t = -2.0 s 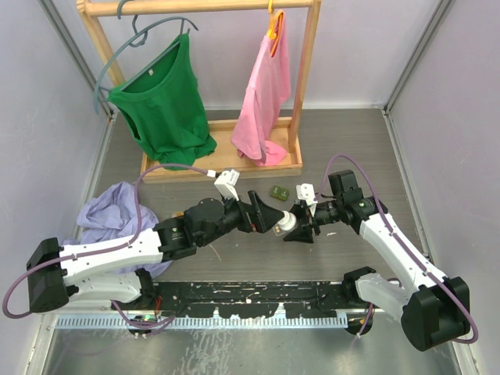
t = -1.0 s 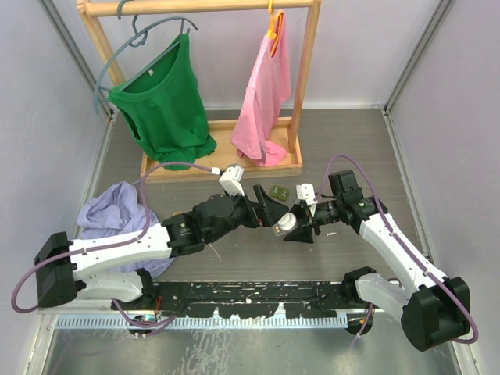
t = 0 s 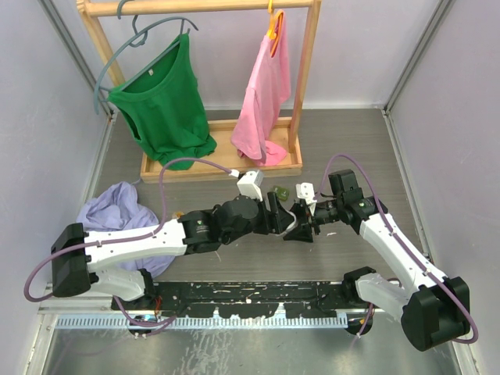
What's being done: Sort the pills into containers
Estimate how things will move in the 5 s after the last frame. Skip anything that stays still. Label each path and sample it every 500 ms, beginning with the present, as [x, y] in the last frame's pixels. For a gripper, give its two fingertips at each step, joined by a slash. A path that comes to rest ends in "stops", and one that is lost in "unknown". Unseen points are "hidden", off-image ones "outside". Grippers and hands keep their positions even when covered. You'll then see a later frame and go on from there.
robot's left gripper: [276, 216]/[293, 217] [277, 215]/[295, 218] [279, 216]/[290, 218] [281, 220]/[288, 229] [276, 221]/[290, 246] [262, 214]/[277, 231] [262, 202]/[285, 208] [274, 208]/[294, 213] [278, 212]/[293, 216] [283, 215]/[292, 220] [284, 218]/[289, 230]

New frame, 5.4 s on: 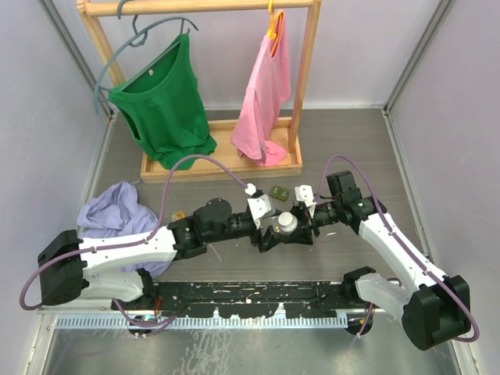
robot's left gripper: [282, 214]/[290, 237] [262, 207]/[278, 230] [261, 204]/[283, 211] [273, 205]/[297, 212] [276, 207]/[294, 213] [280, 213]/[295, 218] [284, 215]/[292, 222] [283, 213]/[285, 224] [264, 200]/[275, 223] [270, 209]/[285, 231] [276, 208]/[291, 220]

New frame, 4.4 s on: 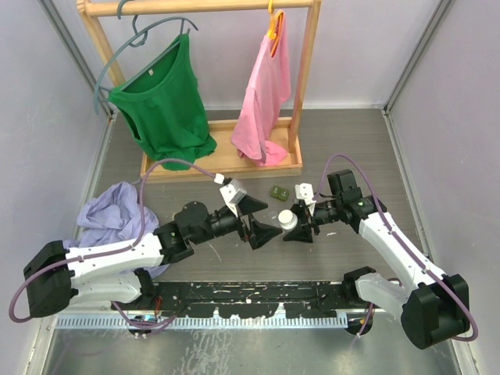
white-capped pill bottle: [287, 220] [287, 220] [287, 220] [287, 220] [269, 218] [207, 201] [187, 198] stops
robot's left gripper: [268, 206]/[282, 229] [276, 206]/[292, 219] [281, 209]/[295, 220] [284, 213]/[292, 219] [265, 209]/[273, 215] [199, 191]/[209, 192] [178, 191]/[187, 189] [168, 192]/[189, 183] [183, 185]/[206, 180] [241, 207]/[256, 215] [249, 217]/[261, 221]
robot's right gripper: [283, 238]/[281, 221] [283, 238]/[281, 221] [283, 238]/[281, 221] [283, 238]/[282, 221] [284, 243]/[281, 215] [284, 242]/[282, 213] [284, 240]/[282, 211] [283, 238]/[282, 210] [280, 234]/[282, 208] [279, 221]/[289, 206] [288, 218]/[296, 212]

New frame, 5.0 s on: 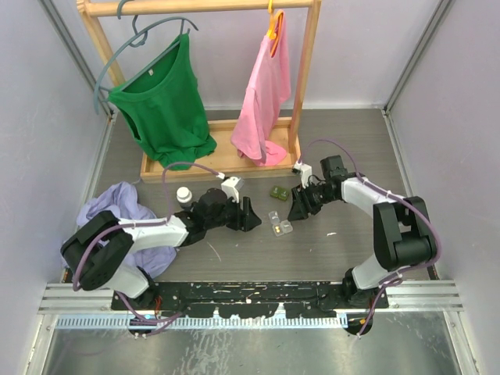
robot's left gripper: [248, 216]/[260, 220] [249, 215]/[261, 218] [254, 213]/[265, 215] [258, 211]/[269, 214] [257, 212]/[268, 216] [260, 206]/[270, 206] [273, 208]/[279, 208] [279, 215]/[282, 215] [278, 221]/[280, 221] [268, 207]/[269, 207] [274, 211]/[274, 211]
robot's right gripper: [289, 219]/[296, 214] [287, 225]/[293, 220] [286, 226]/[292, 221] stops

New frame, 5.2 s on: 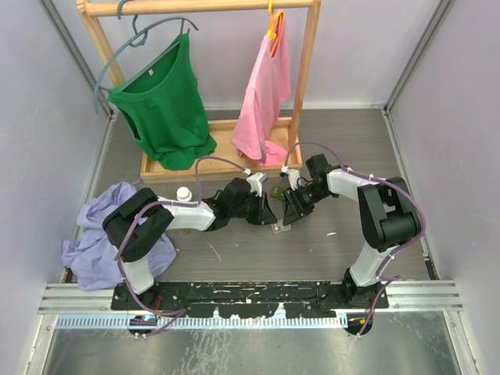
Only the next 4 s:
robot's left gripper: [276, 220]/[277, 220] [278, 225]/[278, 225] [280, 216]/[281, 216] [282, 224]/[283, 224] [273, 221]/[275, 222] [239, 212]/[256, 225] [208, 195]/[226, 211] [196, 172]/[215, 189] [205, 161]/[225, 182]
robot's right gripper: [284, 224]/[289, 221] [284, 224]/[289, 221] [284, 224]/[289, 221] [284, 224]/[289, 221] [284, 225]/[290, 220] [288, 212]/[296, 200] [324, 171]/[350, 153] [343, 138]/[383, 111] [353, 127]/[395, 108]

